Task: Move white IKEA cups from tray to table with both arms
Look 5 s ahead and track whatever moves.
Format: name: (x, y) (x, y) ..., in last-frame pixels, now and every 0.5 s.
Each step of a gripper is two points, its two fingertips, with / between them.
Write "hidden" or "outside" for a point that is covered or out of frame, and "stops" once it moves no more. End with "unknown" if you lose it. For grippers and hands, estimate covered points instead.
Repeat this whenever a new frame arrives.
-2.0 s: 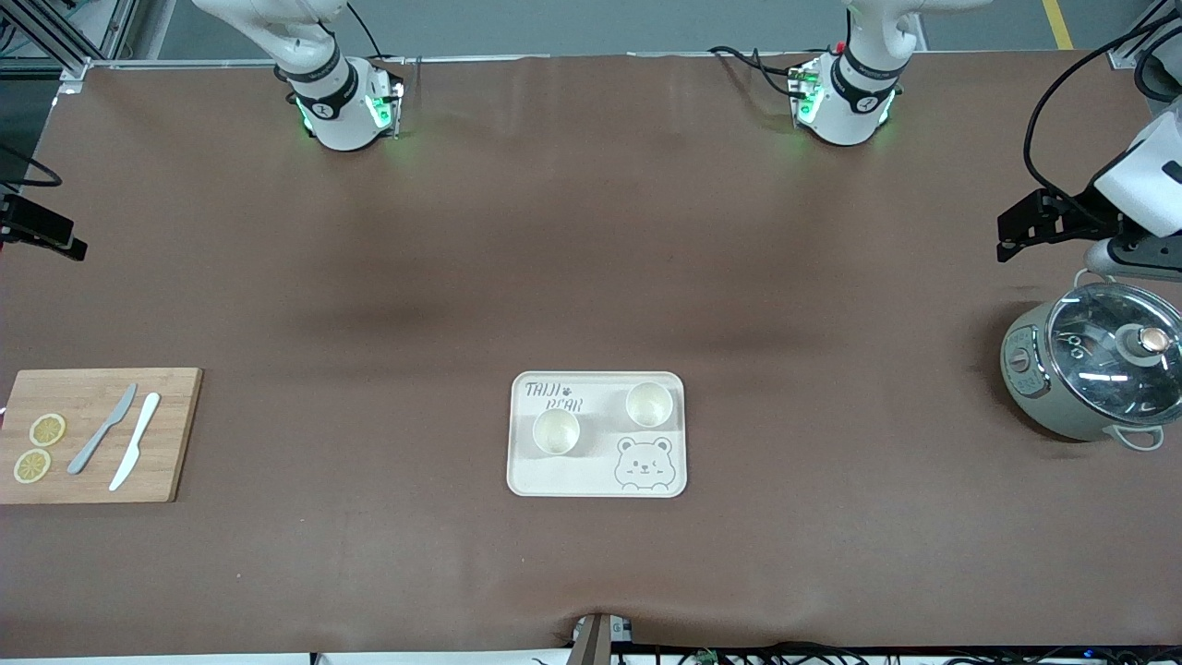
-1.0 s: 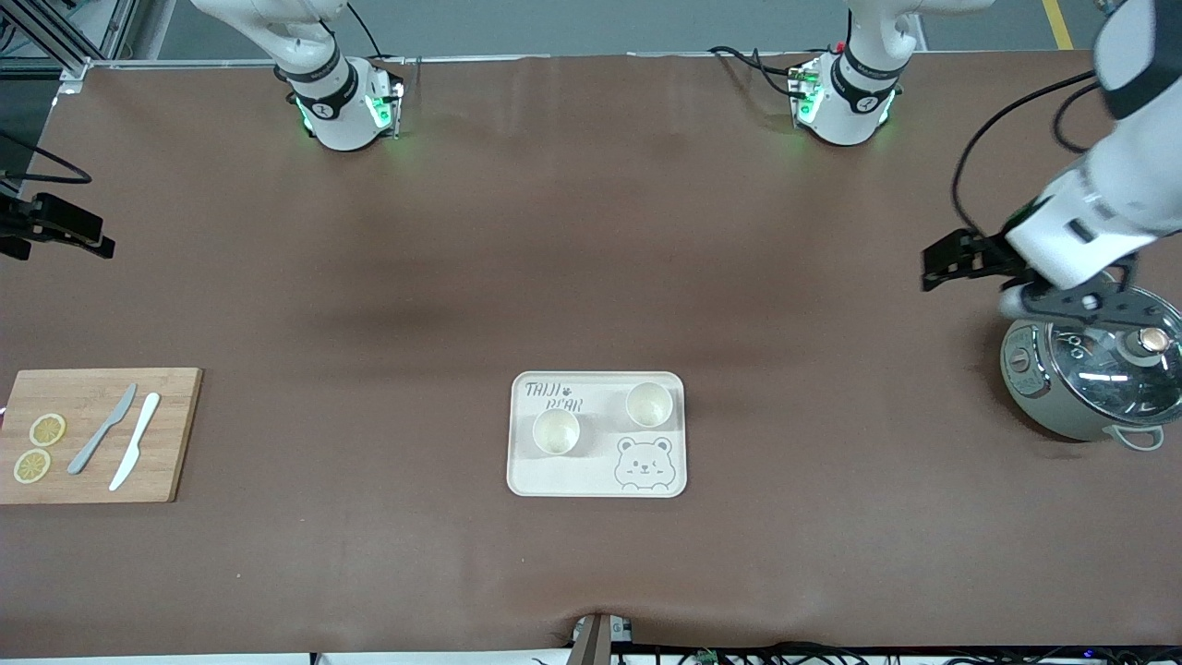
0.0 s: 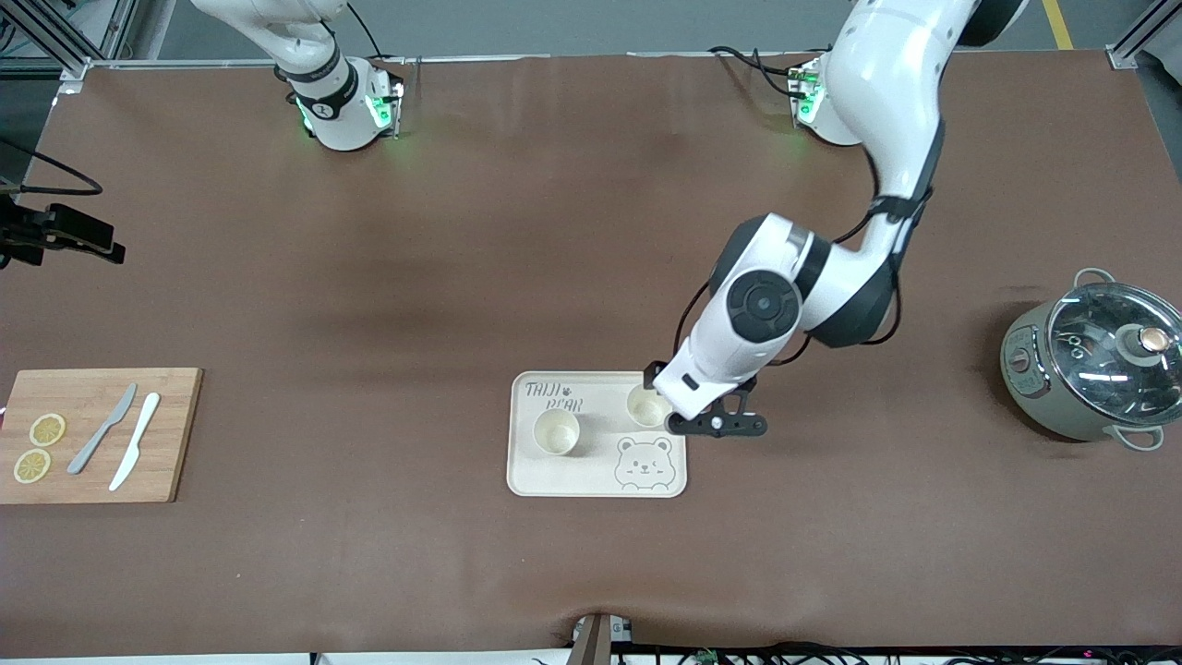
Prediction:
white cup: (648, 403) hidden hidden hidden (648, 403) (648, 403) (648, 403) (670, 389) (692, 375) (777, 336) (834, 307)
robot's left gripper: (661, 388)/(718, 389) (646, 414)/(698, 415) (640, 423)/(693, 424) (644, 420)/(696, 421) (648, 410)/(700, 411) (652, 407)/(703, 409) (654, 403)/(686, 401) (672, 406)/(674, 406) (712, 378)/(714, 377) (812, 340)/(815, 340) (850, 313)/(852, 313)

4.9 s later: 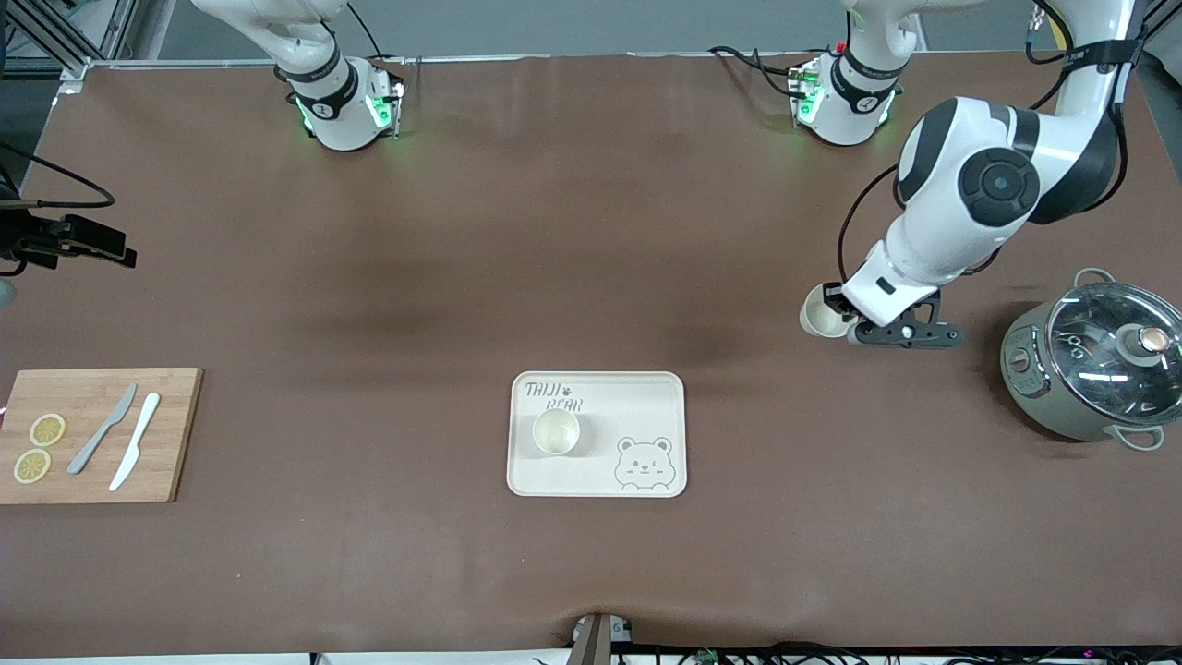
white cup: (826, 310) (859, 298) (877, 303) (869, 319) (863, 326) stops
robot's left gripper: (846, 316)/(848, 317) (882, 298)/(884, 298) (899, 308)/(901, 308) (885, 329)/(887, 329) (879, 334)/(881, 334) (868, 333)/(891, 338) (868, 325)/(917, 334) (889, 289)/(943, 298) (904, 273)/(967, 280) (928, 247)/(1001, 256) (936, 224)/(1015, 237)
robot's right gripper: (59, 261)/(132, 260) (60, 261)/(132, 260) (59, 263)/(131, 262) (123, 305)/(188, 302) (290, 356)/(349, 366) (397, 393)/(449, 412) (461, 409)/(512, 430) (485, 424)/(533, 446) (492, 422)/(540, 442) (514, 409)/(561, 426) (520, 411)/(566, 427)

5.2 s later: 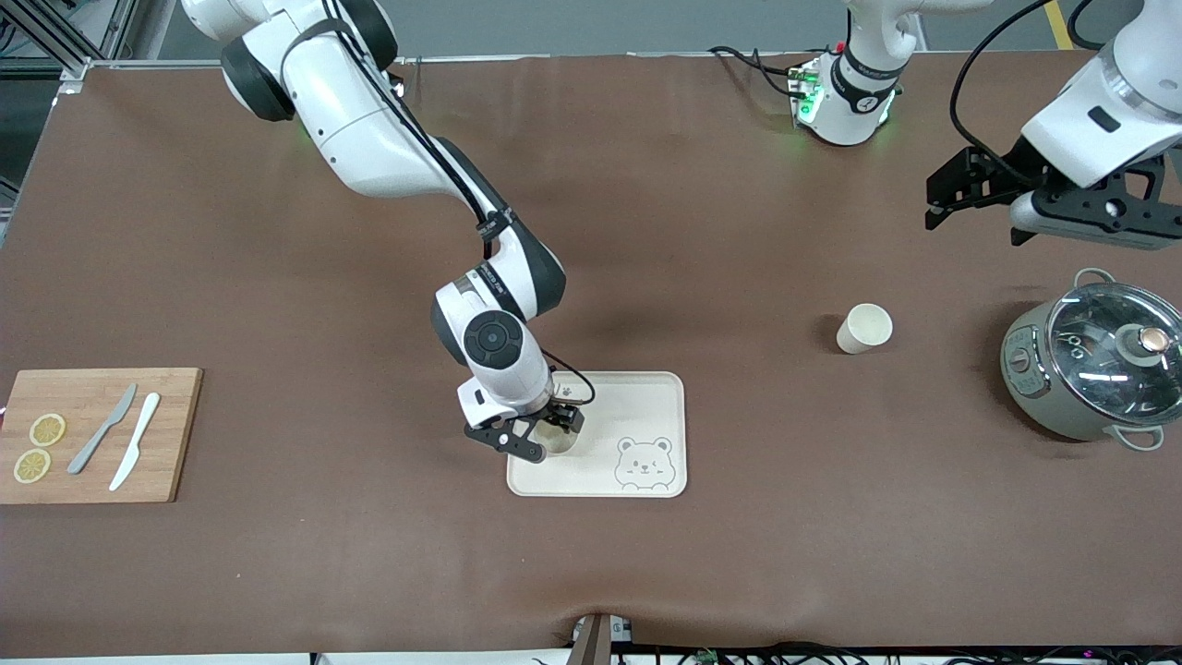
white cup: (556, 432) (556, 432) (556, 432) (553, 433) (532, 431) (444, 410) (343, 390) (241, 370) (262, 387) (282, 397) (289, 404)
robot's left gripper: (930, 224)/(1009, 239) (931, 235)/(1010, 252) (950, 246)/(1034, 257) stops
robot's right gripper: (520, 411)/(566, 427) (528, 416)/(558, 427) (541, 423)/(543, 424) (540, 426)/(542, 427) (525, 430)/(527, 431) (419, 408)/(421, 408) (296, 388)/(298, 388) (224, 372)/(227, 372) (249, 394)/(251, 393) (267, 403)/(269, 403) (277, 410)/(278, 410)

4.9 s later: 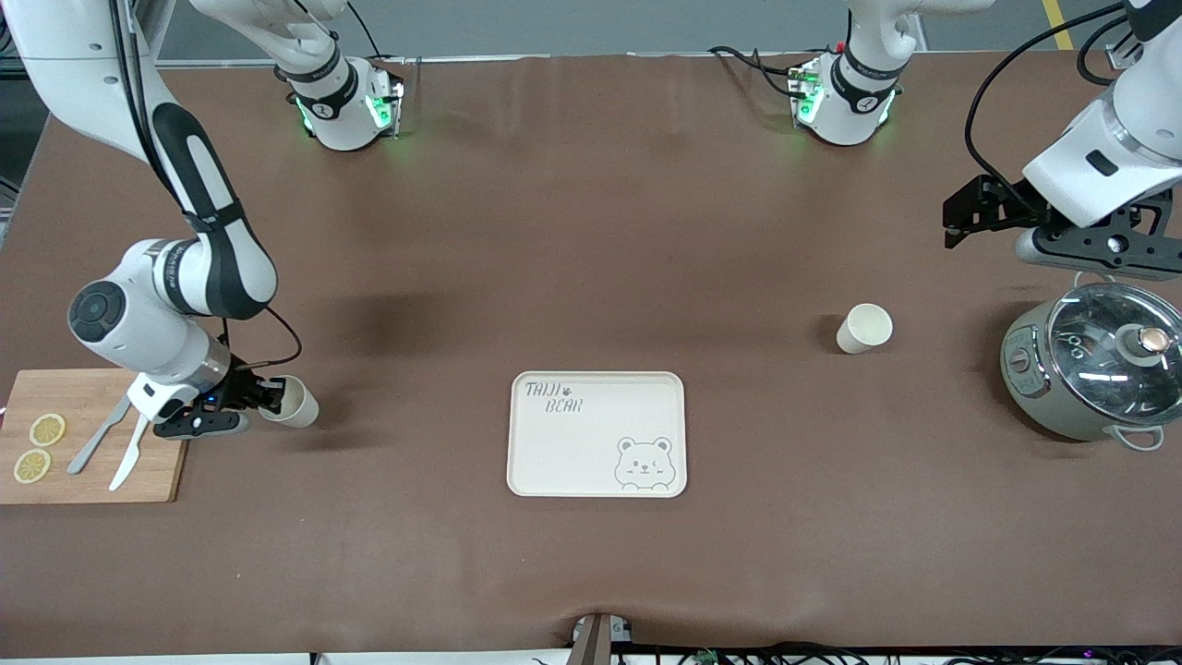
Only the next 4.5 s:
robot's right gripper: (273, 409)/(275, 408) (284, 416)/(286, 416) (285, 417)/(287, 417) (285, 417)/(287, 417) (270, 422)/(302, 417) (227, 417)/(278, 407) (150, 389)/(212, 376) (44, 298)/(120, 287) (33, 280)/(108, 276) (30, 278)/(105, 276)

